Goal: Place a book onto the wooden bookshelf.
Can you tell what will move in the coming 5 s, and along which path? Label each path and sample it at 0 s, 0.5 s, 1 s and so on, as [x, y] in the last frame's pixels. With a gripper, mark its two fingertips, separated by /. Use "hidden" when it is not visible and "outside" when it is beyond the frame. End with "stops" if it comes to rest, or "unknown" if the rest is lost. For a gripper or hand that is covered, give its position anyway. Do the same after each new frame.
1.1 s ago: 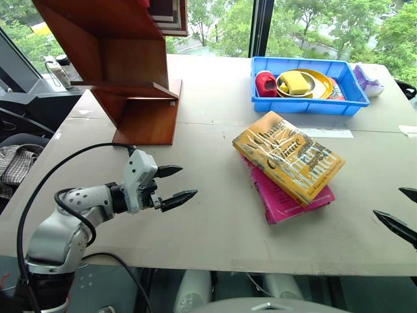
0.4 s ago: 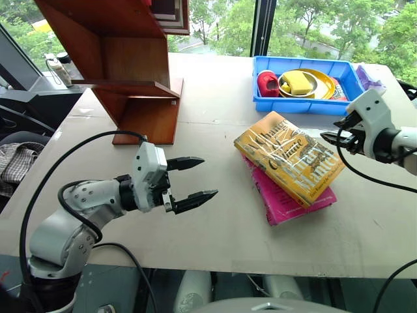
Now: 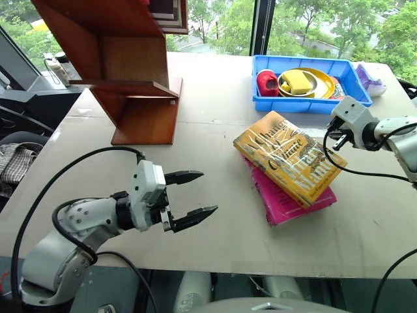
yellow book: [289, 158] [278, 166] [278, 166] [278, 166] [273, 164] [256, 138] [207, 44] [155, 34] [121, 64] [123, 72] [132, 72]
left gripper: [204, 173]/[218, 207] [197, 175]/[212, 207] [211, 169]/[219, 187] [246, 162]/[242, 170] [254, 156]/[250, 165] [236, 141]/[233, 148] [190, 49]/[187, 58] [139, 27]/[139, 40] [108, 40]/[116, 67] [151, 70]/[169, 103] [223, 122]/[240, 138]
right gripper: [326, 128]/[325, 134] [302, 147]/[303, 151] [329, 160]/[323, 175] [368, 175]/[351, 208] [369, 169]/[346, 203] [352, 151]/[329, 184] [348, 112]/[327, 142] [340, 105]/[321, 135] [334, 107]/[315, 139] [345, 120]/[326, 150] [358, 142]/[338, 170]

